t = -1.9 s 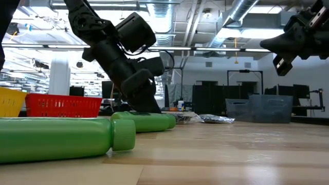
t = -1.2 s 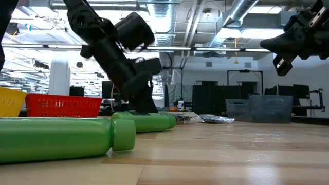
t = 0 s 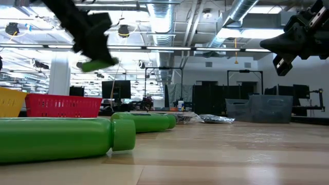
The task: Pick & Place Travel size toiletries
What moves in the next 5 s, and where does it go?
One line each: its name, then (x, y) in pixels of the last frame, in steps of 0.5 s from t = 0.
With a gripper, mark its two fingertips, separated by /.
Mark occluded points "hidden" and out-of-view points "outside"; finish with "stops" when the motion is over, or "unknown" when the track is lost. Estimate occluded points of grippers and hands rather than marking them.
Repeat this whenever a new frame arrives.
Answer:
green travel bottle: (143, 122) (143, 122) (143, 122) (143, 122) (143, 122) (143, 122) (141, 122) (142, 113) (141, 74) (108, 56) (82, 76)
red plastic basket: (64, 108) (70, 108) (73, 108) stops
robot's left gripper: (109, 67)/(114, 66) (83, 98)/(89, 97) (82, 99)/(92, 96) (131, 58)/(139, 43) (160, 65)/(174, 49) (157, 98)/(179, 90) (150, 131)/(171, 133) (154, 127)/(166, 127) (158, 83)/(169, 80) (119, 56)/(127, 55) (87, 83)/(95, 83)

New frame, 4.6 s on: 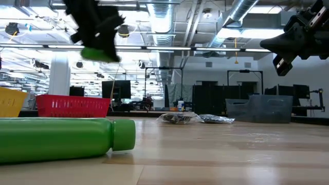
green travel bottle: (100, 55) (77, 82) hidden hidden hidden hidden hidden hidden hidden hidden hidden
green travel bottle: (64, 139) (64, 139) (64, 139) (64, 139) (64, 139) (64, 139) (64, 139) (64, 139) (64, 139) (66, 137) (78, 128)
robot's left gripper: (110, 62)/(117, 62) (87, 87)/(95, 87) (84, 92)/(95, 93) (119, 59)/(127, 32) outside (134, 27)/outside (122, 110)/(114, 100) (135, 124)/(140, 121) (131, 127)/(132, 123) (120, 152)/(116, 157) (135, 145)/(138, 147)

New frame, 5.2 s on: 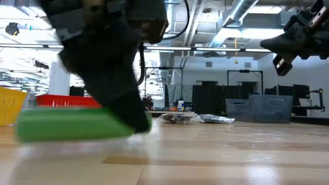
green travel bottle: (83, 124) (98, 49) (75, 71) hidden hidden hidden hidden hidden hidden hidden hidden
clear bag with dark contents: (180, 118) (180, 118) (180, 118) (180, 118) (180, 118) (180, 118) (180, 118) (184, 118) (189, 117) (193, 117) (133, 91)
clear bag with dark contents: (214, 119) (214, 119) (214, 119) (214, 119) (214, 119) (214, 119) (214, 119) (216, 119) (219, 119) (222, 119) (222, 119)
robot's left gripper: (140, 134)/(145, 133) (125, 60)/(129, 56) (92, 73)/(97, 74) (83, 88)/(89, 88) (121, 65)/(132, 57) (153, 92)/(170, 81) (158, 113)/(177, 98) (164, 123)/(182, 109) (172, 123)/(181, 116) (180, 113)/(180, 113) (170, 34)/(171, 34)

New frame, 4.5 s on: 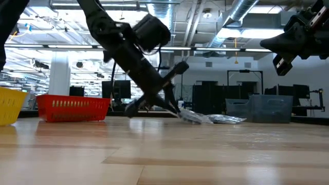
clear bag with dark contents: (193, 117) (133, 91) (73, 66) (20, 48) (3, 63) (2, 75) hidden hidden hidden hidden hidden
robot's left gripper: (180, 113)/(180, 113) (170, 34)/(171, 34) (63, 9)/(63, 9) outside outside outside (10, 31)/(31, 16) (159, 28)/(167, 15) (186, 80)/(198, 64) (200, 110)/(214, 98) (199, 122)/(212, 112)

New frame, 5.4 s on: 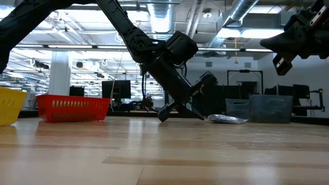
clear bag with dark contents: (226, 119) (219, 111) (188, 85) (108, 57) (13, 28) hidden hidden hidden hidden hidden hidden
robot's left gripper: (204, 124)/(206, 122) (206, 112)/(206, 112) (189, 61)/(189, 61) (110, 21)/(110, 21) outside outside outside outside outside outside outside

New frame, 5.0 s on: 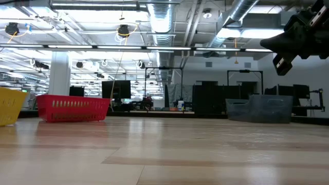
robot's left gripper: outside outside outside outside (75, 22)/(75, 22) (75, 34)/(74, 33) (75, 12)/(75, 12) outside (70, 28)/(70, 28) stops

